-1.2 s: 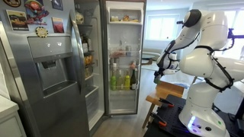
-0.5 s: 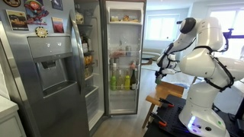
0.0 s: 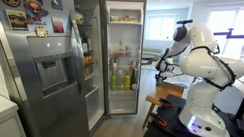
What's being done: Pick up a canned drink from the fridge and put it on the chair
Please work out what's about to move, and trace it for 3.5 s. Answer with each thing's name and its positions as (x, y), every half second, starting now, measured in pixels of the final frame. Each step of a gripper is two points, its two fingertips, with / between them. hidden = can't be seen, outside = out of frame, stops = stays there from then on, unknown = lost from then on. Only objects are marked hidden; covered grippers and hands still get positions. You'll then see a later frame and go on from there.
green drink can: (159, 83) (160, 87) (160, 90) stops
gripper: (162, 81)/(157, 81) (162, 86)/(157, 85) (163, 90)/(158, 89) (164, 91)/(159, 90) (165, 90)/(159, 90) (165, 89)/(158, 89) (165, 82)/(158, 82) (166, 77)/(159, 78)

